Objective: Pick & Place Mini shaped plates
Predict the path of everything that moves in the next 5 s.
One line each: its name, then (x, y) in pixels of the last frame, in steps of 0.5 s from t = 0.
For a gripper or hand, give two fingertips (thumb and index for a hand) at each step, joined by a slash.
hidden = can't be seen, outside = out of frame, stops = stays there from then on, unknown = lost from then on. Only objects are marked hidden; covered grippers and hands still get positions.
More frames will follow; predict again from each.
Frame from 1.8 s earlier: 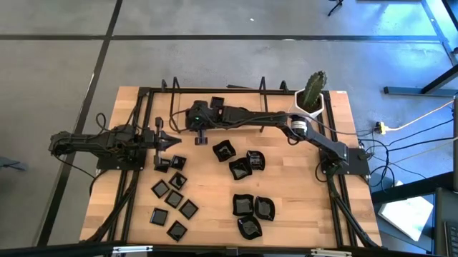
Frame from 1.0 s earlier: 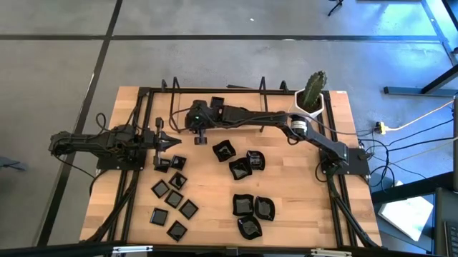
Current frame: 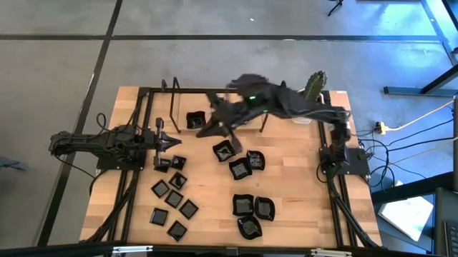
robot's left gripper: (181, 142)/(181, 142) (182, 142)/(182, 142) (182, 142)/(182, 142) (182, 142)/(182, 142) (182, 139)/(182, 139) (182, 139)/(182, 139) (174, 127)/(174, 127) (174, 123)/(174, 123) (183, 146)/(183, 152) (181, 155)/(183, 164) (181, 159)/(184, 166)
robot's right gripper: (200, 132)/(200, 132) (234, 108)/(234, 108) (287, 100)/(287, 99) (306, 115)/(306, 114) (299, 135)/(299, 135) (288, 141)/(288, 140) (288, 140)/(288, 140) (288, 140)/(288, 140) stops

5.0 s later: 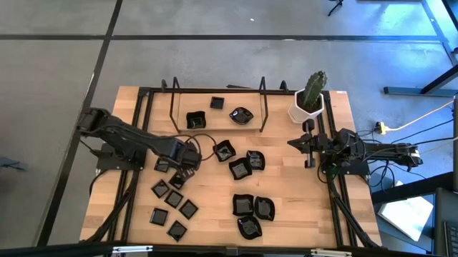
small black square plate: hidden hidden hidden (178, 162) (178, 162) hidden hidden hidden hidden (220, 141) (224, 115)
robot's left gripper: (181, 159)/(184, 166) (182, 162)/(186, 168) (184, 163)/(189, 168) (183, 163)/(187, 169) (184, 166)/(184, 166) (188, 165)/(188, 165) (188, 170)/(188, 170) (186, 175)/(186, 175) (192, 172)/(192, 172) (215, 155)/(215, 155) (223, 115)/(223, 115)

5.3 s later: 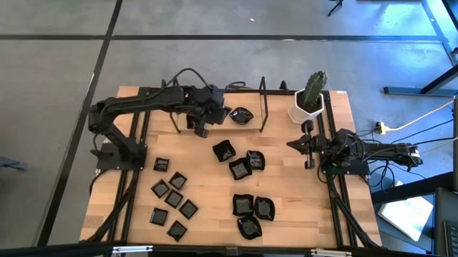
human hand: outside outside outside (190, 256)/(182, 251) (193, 253)/(185, 250) (197, 251)/(188, 249) (189, 246)/(181, 244) (187, 246)/(179, 243) (186, 245)/(178, 243) (187, 246)/(178, 245) (188, 247)/(179, 247)
robot's left gripper: (221, 117)/(221, 117) (228, 116)/(228, 117) (225, 109)/(225, 109) (223, 111)/(223, 111) (224, 111)/(224, 111) (222, 106)/(222, 106) (215, 103)/(215, 103) (213, 103)/(213, 103) (212, 104)/(211, 105) (212, 102)/(211, 105) (212, 99)/(212, 101)

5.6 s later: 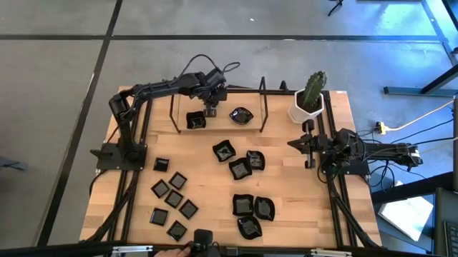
human hand: (190, 249)/(180, 250) (191, 249)/(181, 249) (190, 247)/(181, 248) (183, 246)/(175, 245) (172, 246)/(165, 242) (169, 248)/(162, 245) stops
robot's left gripper: (218, 101)/(218, 101) (219, 103)/(219, 103) (216, 104)/(216, 104) (214, 101)/(214, 101) (208, 79)/(208, 79) (203, 85)/(203, 85) (202, 92)/(202, 92) (203, 85)/(203, 85) (204, 92)/(204, 92) (207, 93)/(207, 93) (202, 92)/(202, 92)

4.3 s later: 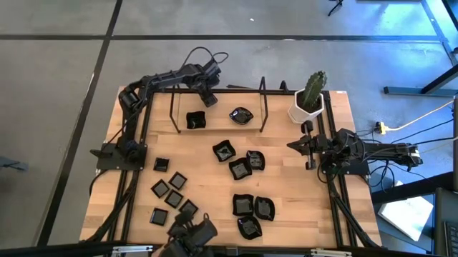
small black square plate: (210, 100) (210, 100) (210, 102) (213, 105) (213, 106) stops
small black square plate: (210, 101) (210, 101) (210, 103) (213, 106) (213, 106) stops
human hand: (169, 248)/(162, 246) (166, 247)/(161, 244) (170, 249)/(165, 245) (176, 250)/(171, 246) (175, 249)/(170, 246) (176, 250)/(172, 246) (180, 250)/(177, 246) outside outside outside outside
robot's left gripper: (207, 94)/(207, 94) (204, 88)/(205, 88) (206, 96)/(207, 96) (211, 99)/(211, 99) (208, 94)/(208, 94) (211, 102)/(211, 102) (211, 93)/(211, 93) (201, 108)/(201, 108) (186, 155)/(186, 155) (184, 153)/(184, 153) (171, 140)/(171, 140)

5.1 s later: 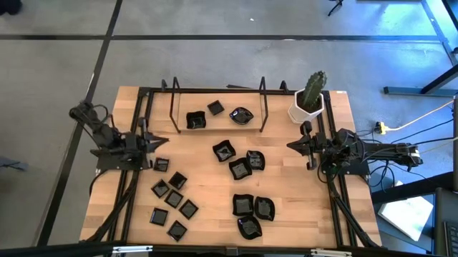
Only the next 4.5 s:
robot's right gripper: (286, 146)/(286, 146) (287, 143)/(287, 143) (266, 150)/(266, 150) (260, 163)/(260, 160) (260, 165)/(260, 157) (257, 173)/(256, 165) (258, 174)/(257, 166) (257, 174)/(256, 166) (258, 170)/(258, 169) (262, 162)/(262, 161)

